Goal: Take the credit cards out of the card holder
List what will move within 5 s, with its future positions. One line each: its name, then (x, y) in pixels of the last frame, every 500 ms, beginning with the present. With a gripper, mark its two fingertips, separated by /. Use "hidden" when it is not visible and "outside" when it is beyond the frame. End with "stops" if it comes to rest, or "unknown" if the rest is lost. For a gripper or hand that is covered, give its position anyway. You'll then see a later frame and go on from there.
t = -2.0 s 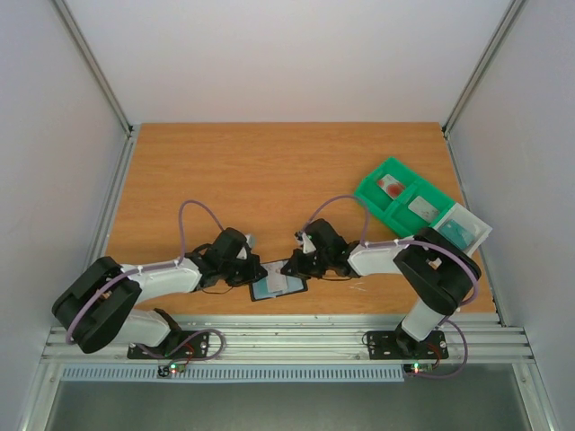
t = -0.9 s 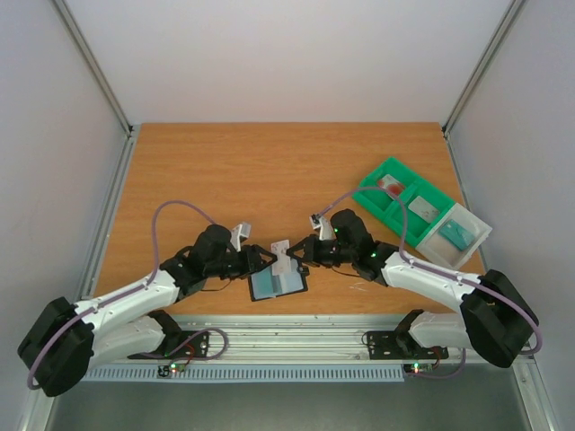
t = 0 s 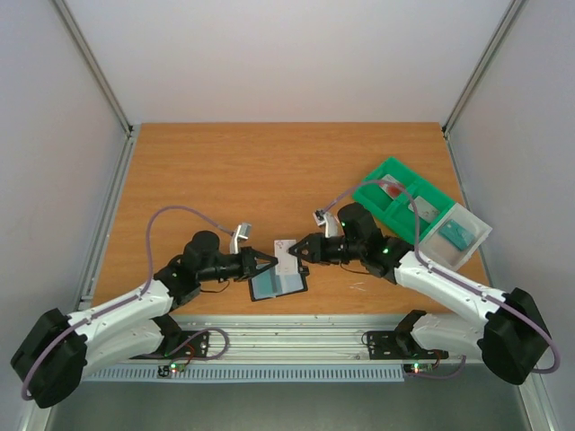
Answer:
white patterned credit card: (286, 257) (290, 280) (292, 291) (290, 291) (287, 289) (286, 271) (315, 227) (364, 201) hidden (421, 208) (421, 208)
robot's left gripper: (277, 262)/(277, 262) (279, 281)/(279, 281) (281, 291)/(281, 291) (279, 291)/(279, 291) (274, 286)/(276, 287) (245, 260)/(267, 266) (226, 256)/(254, 262) stops
robot's right gripper: (289, 255)/(294, 252) (298, 258)/(303, 248) (293, 272)/(295, 264) (297, 277)/(298, 274) (295, 278)/(295, 278) (291, 261)/(291, 261) (321, 220)/(321, 220) (372, 196)/(372, 196) (418, 189)/(418, 189) (429, 194)/(429, 194) (428, 199)/(428, 199)

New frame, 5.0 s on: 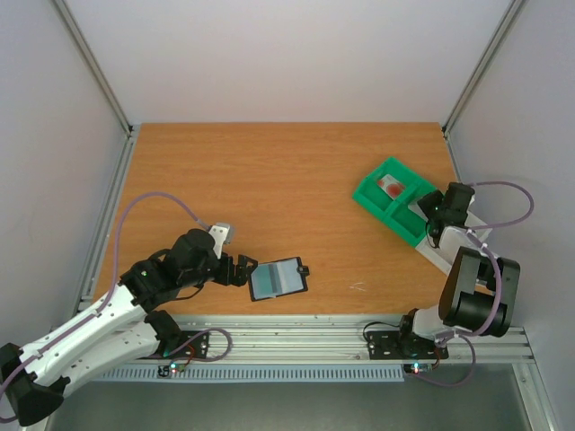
robot's left gripper: (227, 257)/(255, 266) (227, 255)/(256, 264) (227, 254)/(256, 263) (227, 254)/(255, 263) (217, 255)/(248, 262) (226, 260)/(255, 265) (240, 267)/(263, 263) (248, 273)/(268, 266) (243, 275)/(261, 268) (236, 277)/(256, 269) (242, 276)/(260, 268)
robot's right gripper: (428, 199)/(428, 199) (425, 197)/(427, 198) (425, 197)/(429, 200) (427, 200)/(434, 205) (429, 200)/(436, 206) (406, 199)/(413, 205) (353, 204)/(362, 206) (306, 250)/(314, 249) (283, 275)/(289, 273) (274, 279)/(280, 277) (274, 278)/(277, 277)

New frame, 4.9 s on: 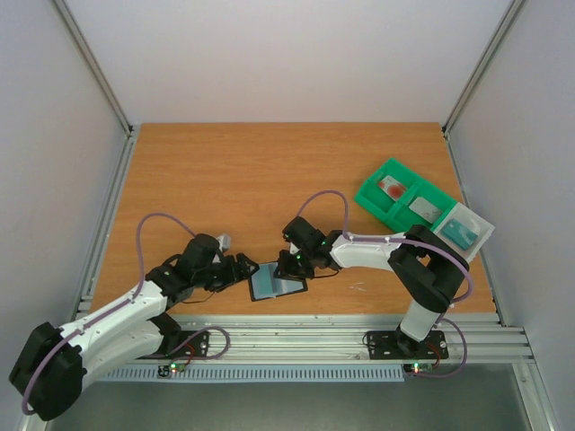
black card holder: (279, 279) (279, 279) (279, 279) (279, 279) (279, 279) (279, 279) (275, 279) (266, 280) stops
robot's left gripper: (239, 277)/(258, 269) (249, 274)/(265, 266) (254, 273)/(268, 265) (256, 274)/(269, 266) (260, 272)/(268, 267) (265, 273)/(265, 273) (262, 270)/(262, 270) (258, 272)/(263, 270) (268, 268)/(273, 264) (265, 269)/(271, 265) (260, 273)/(267, 269)
robot's right gripper: (274, 279)/(278, 278) (276, 279)/(276, 279) (276, 279)/(276, 279) (276, 279)/(276, 279) (276, 279)/(276, 279) (280, 276)/(286, 274) (293, 276)/(303, 270) (290, 280)/(296, 277) (291, 282)/(295, 280) (291, 277)/(295, 275) (284, 272)/(291, 269)

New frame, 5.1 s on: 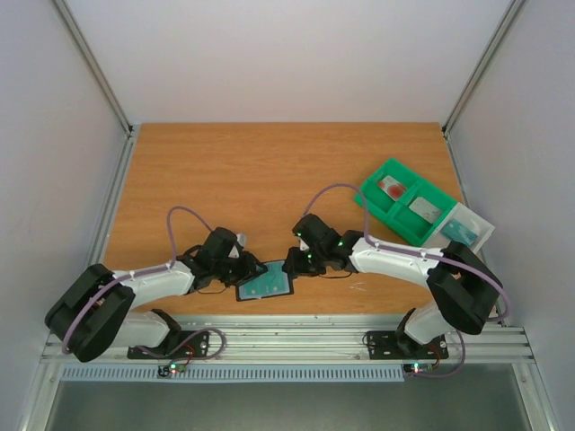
teal credit card: (275, 279) (275, 279) (275, 279) (273, 279) (268, 279) (263, 279) (267, 279) (276, 281) (283, 283) stops
robot's left gripper: (259, 274)/(267, 271) (261, 273)/(268, 270) (264, 273)/(268, 271) (266, 271)/(266, 271) (261, 271)/(261, 271) (256, 272)/(256, 272) (252, 267)/(252, 267) (266, 270)/(266, 270) (276, 272)/(276, 272) stops
robot's right gripper: (282, 273)/(288, 270) (279, 279)/(283, 277) (281, 280)/(283, 279) (281, 280)/(283, 280) (281, 280)/(283, 280) (283, 281)/(284, 280) (289, 274)/(292, 272) (293, 264)/(298, 258) (291, 273)/(294, 266) stops

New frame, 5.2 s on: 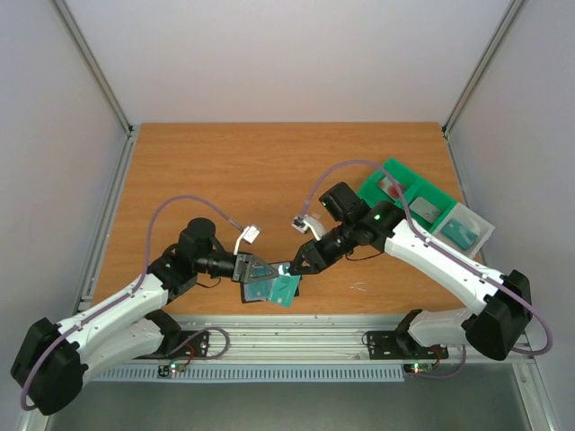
teal credit card: (285, 287) (285, 289) (286, 291) (285, 290) (291, 270) (344, 223) hidden hidden hidden (459, 233) (459, 233)
robot's left gripper: (278, 275)/(278, 275) (278, 277)/(278, 277) (278, 277)/(278, 277) (278, 278)/(278, 278) (270, 269)/(279, 272) (258, 258)/(275, 264) (253, 259)/(272, 268) (255, 263)/(274, 271) (253, 257)/(274, 265) (256, 254)/(277, 260) (257, 254)/(279, 259)
robot's right gripper: (292, 276)/(294, 268) (291, 276)/(292, 272) (291, 278)/(292, 273) (290, 277)/(290, 277) (295, 261)/(295, 261) (348, 213)/(348, 213) (411, 193)/(411, 193) (453, 201)/(453, 201) (460, 207)/(460, 207) (461, 201)/(461, 201) (466, 207)/(466, 207)

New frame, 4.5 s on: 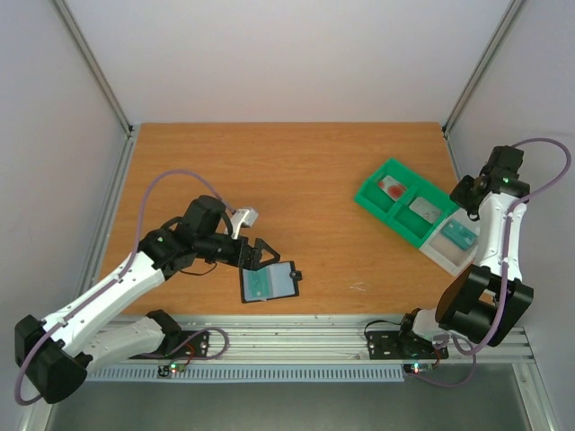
robot's left gripper: (256, 254)/(277, 260) (257, 254)/(279, 259) (258, 253)/(279, 259) (260, 252)/(282, 257) (263, 251)/(284, 256) (262, 250)/(283, 256) (246, 249)/(272, 254) (235, 261)/(261, 260) (241, 277)/(258, 273) (245, 277)/(255, 275) (250, 281)/(255, 280)
robot's right gripper: (462, 200)/(462, 200) (466, 208)/(466, 208) (463, 207)/(463, 207) (454, 210)/(454, 210) (457, 213)/(459, 213) (467, 222)/(472, 222) (456, 214)/(464, 216) (412, 191)/(420, 193) (338, 231)/(345, 231) (308, 249)/(314, 248) (301, 254)/(307, 252)

